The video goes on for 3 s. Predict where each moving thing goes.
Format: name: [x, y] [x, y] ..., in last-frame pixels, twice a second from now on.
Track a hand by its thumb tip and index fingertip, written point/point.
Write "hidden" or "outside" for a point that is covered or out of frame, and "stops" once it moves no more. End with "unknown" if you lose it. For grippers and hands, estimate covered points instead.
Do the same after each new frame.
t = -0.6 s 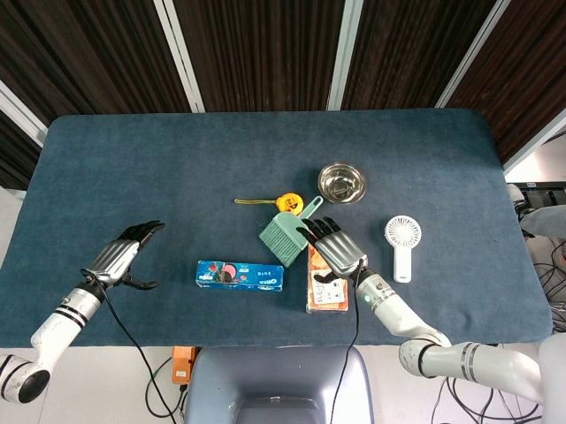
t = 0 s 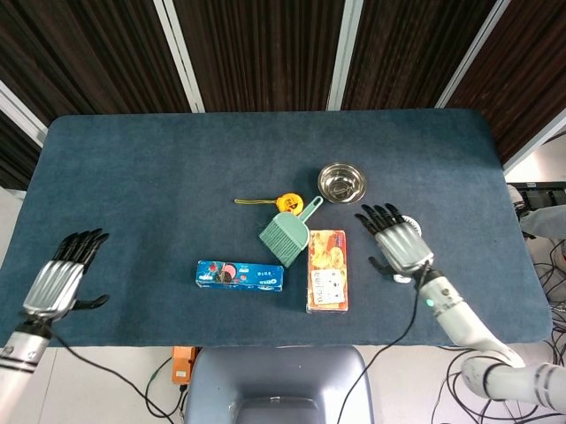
left robot hand: [109, 296]/[109, 234] [78, 342]/[74, 282] [80, 343]/[76, 283] [79, 342]/[76, 282] [79, 342]/[75, 282] [78, 340]/[72, 280] [76, 337]/[68, 278]
right robot hand: [370, 258]/[356, 215] [436, 261]/[423, 233] [426, 270]/[414, 246] [423, 274]/[410, 250] [420, 275]/[407, 252] [424, 273]/[411, 243] [430, 268]/[417, 230]

